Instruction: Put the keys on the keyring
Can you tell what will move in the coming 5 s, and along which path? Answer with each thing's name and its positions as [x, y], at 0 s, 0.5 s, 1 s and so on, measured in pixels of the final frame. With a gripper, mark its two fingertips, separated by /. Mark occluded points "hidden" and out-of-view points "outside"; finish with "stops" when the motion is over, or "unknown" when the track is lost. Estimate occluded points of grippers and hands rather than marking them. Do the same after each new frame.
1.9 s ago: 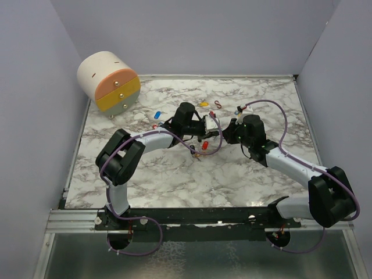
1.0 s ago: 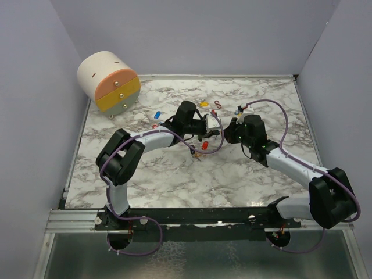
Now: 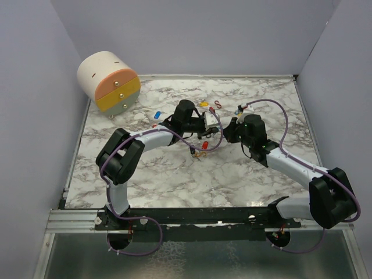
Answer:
robot's left gripper: [218, 129]/[218, 130] [216, 121]/[216, 121] [213, 131]/[213, 131] [212, 137]/[212, 137] [210, 140]/[210, 140] [207, 137]/[207, 138] stops
robot's right gripper: [222, 131]/[222, 131] [221, 133]/[221, 133] [221, 135]/[228, 135] [222, 136]/[233, 136] [225, 135]/[236, 136] [230, 146]/[241, 147] [234, 146]/[245, 147] [237, 147]/[248, 148] [236, 146]/[244, 147] [237, 147]/[245, 148] [240, 148]/[242, 148]

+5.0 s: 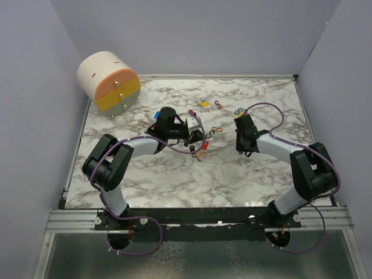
blue S-shaped clip: [240, 151] [242, 151] [233, 140] [231, 137] stops
robot's left gripper: [206, 138]/[206, 138] [206, 138]/[206, 138] [214, 136]/[214, 136] [220, 141]/[220, 141] [222, 141]/[222, 141] stops
robot's right gripper: [241, 148]/[242, 148] [242, 147]/[243, 147] [234, 141]/[235, 141] [232, 138]/[233, 138] stops

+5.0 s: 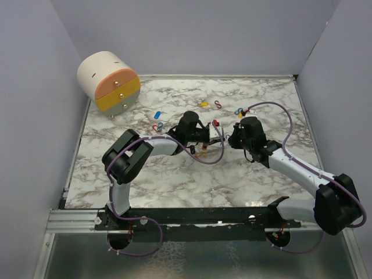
blue S-shaped clip: [229, 138] [229, 138] [229, 138] [229, 138] [229, 138] [229, 138] [230, 138] [230, 138] [230, 138] [214, 131] [195, 123]
robot's left gripper: [225, 140]/[225, 140] [226, 139]/[226, 139] [226, 139]/[226, 139] [227, 138]/[227, 138] [227, 138]/[227, 138] [227, 138]/[227, 138] [227, 137]/[227, 137] [227, 135]/[227, 135] [227, 134]/[227, 135] [225, 132]/[225, 132] [206, 120]/[206, 120]
robot's right gripper: [230, 139]/[230, 139] [230, 139]/[230, 139] [230, 139]/[230, 139] [230, 139]/[230, 139] [230, 139]/[230, 139] [230, 139]/[231, 139] [230, 139]/[231, 139] [230, 139]/[231, 139] [230, 139]/[231, 139] [227, 138]/[239, 139] [230, 136]/[243, 137]

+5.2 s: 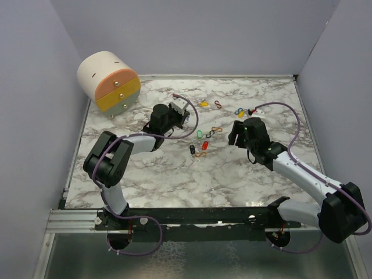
blue S-shaped clip: [187, 120] [175, 125] [170, 126] stops
robot's left gripper: [189, 113]/[189, 113] [169, 117]/[170, 118] [158, 113]/[166, 112] [159, 115]/[166, 113] [159, 112]/[166, 110] [161, 109]/[166, 107] [164, 107]/[164, 107] [164, 110]/[164, 110] [163, 103]/[169, 102] [160, 101]/[173, 100] [162, 102]/[173, 101]

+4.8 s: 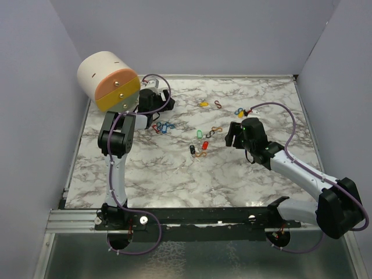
key with blue tag: hidden hidden hidden hidden hidden hidden [177, 114] [177, 127] stops
orange S-shaped clip: [217, 129] [217, 129] [217, 129] [217, 129] [217, 129] [217, 129] [217, 129] [217, 129] hidden [244, 141] [244, 141]
robot's left gripper: [161, 102]/[173, 101] [164, 103]/[174, 103] [167, 104]/[176, 105] [169, 105]/[172, 105] [170, 105]/[170, 105] [169, 100]/[169, 100] [177, 106]/[177, 106] [178, 120]/[178, 120] stops
robot's right gripper: [226, 137]/[239, 138] [226, 138]/[239, 138] [226, 138]/[238, 138] [226, 138]/[238, 138] [226, 138]/[238, 138] [225, 140]/[236, 140] [220, 144]/[231, 143] [211, 137]/[222, 138] [206, 133]/[216, 134] [204, 127]/[214, 128] [209, 125]/[219, 125]

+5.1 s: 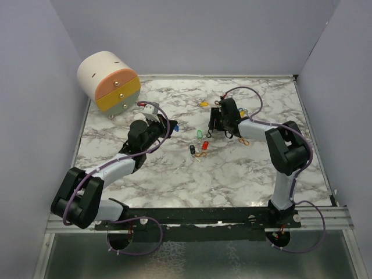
robot's right gripper: [210, 125]/[220, 125] [216, 119]/[228, 119] [220, 125]/[232, 124] [223, 126]/[228, 126] [225, 126]/[226, 125] [225, 126]/[228, 126] [222, 123]/[230, 123] [225, 126]/[233, 126] [225, 126]/[231, 127] [227, 126]/[228, 126] [230, 128]/[231, 128]

